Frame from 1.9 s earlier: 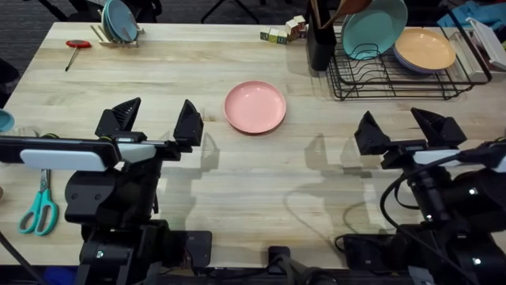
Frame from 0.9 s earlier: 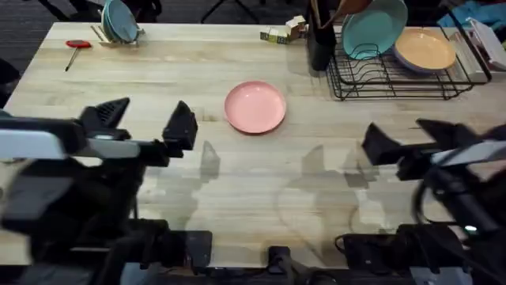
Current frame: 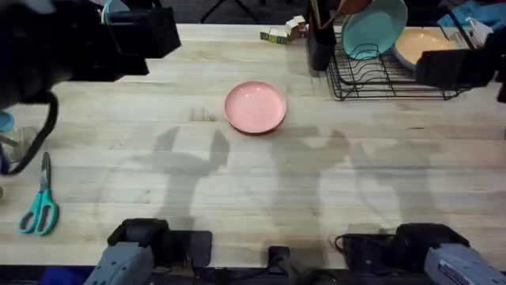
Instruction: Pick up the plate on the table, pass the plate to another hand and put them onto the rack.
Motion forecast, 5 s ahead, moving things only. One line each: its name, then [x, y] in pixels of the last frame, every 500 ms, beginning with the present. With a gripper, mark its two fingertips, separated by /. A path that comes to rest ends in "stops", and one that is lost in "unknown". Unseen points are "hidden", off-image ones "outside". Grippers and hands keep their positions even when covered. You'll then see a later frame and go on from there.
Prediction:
pink plate: [255, 107] [255, 107] [255, 107] [255, 107] [255, 107] [255, 107] [255, 107] [252, 107] [252, 106] [252, 97] [259, 85]
robot's left gripper: [98, 24]/[161, 22] [105, 23]/[165, 20] [151, 46]/[194, 41] [180, 73]/[215, 67] [206, 88]/[238, 87] [209, 100]/[239, 101] [209, 100]/[239, 101] [215, 100]/[238, 103] [226, 99]/[227, 99] [228, 81]/[228, 81] [236, 63]/[236, 63]
robot's right gripper: [422, 61]/[482, 58] [419, 65]/[478, 61] [407, 59]/[463, 56] [402, 53]/[455, 50] [403, 50]/[456, 47] [403, 50]/[456, 47] [403, 50]/[457, 47] [403, 50]/[457, 47] [403, 46]/[458, 43] [404, 45]/[458, 42] [392, 44]/[444, 42]

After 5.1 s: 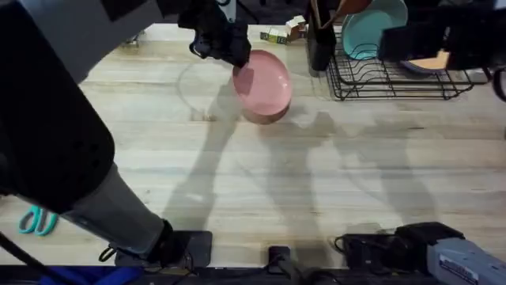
pink plate: [262, 82] [270, 72] [273, 62] [274, 62] [274, 62] [273, 62] [270, 65] [277, 68] [294, 52] [361, 27] [385, 22]
robot's left gripper: [239, 61]/[239, 61] [242, 55]/[242, 55] [242, 47]/[242, 47] [243, 47]/[243, 47] [243, 46]/[243, 46] [243, 46]/[243, 46] [240, 51]/[244, 48] [232, 42]/[257, 26] outside [162, 12]/outside outside
robot's right gripper: [384, 42]/[434, 39] [336, 48]/[379, 49] [315, 39]/[352, 53] [301, 40]/[338, 56] [291, 52]/[326, 67] [298, 62]/[313, 68] [304, 64]/[304, 64] [310, 62]/[310, 62] [330, 34]/[330, 34] outside outside

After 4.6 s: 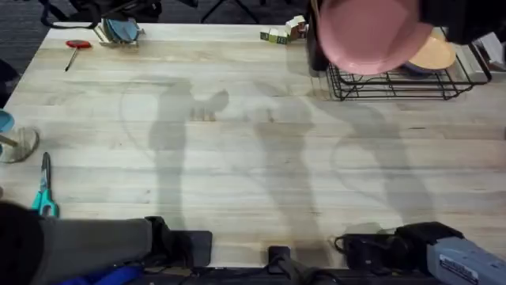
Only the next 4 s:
pink plate: [375, 22] [388, 22] [401, 21] [402, 25] [388, 35] [380, 42] stops
robot's left gripper: [157, 13]/outside outside stops
robot's right gripper: outside outside outside outside [399, 8]/[399, 8] [384, 33]/outside [390, 33]/outside [417, 28]/outside [371, 4]/outside

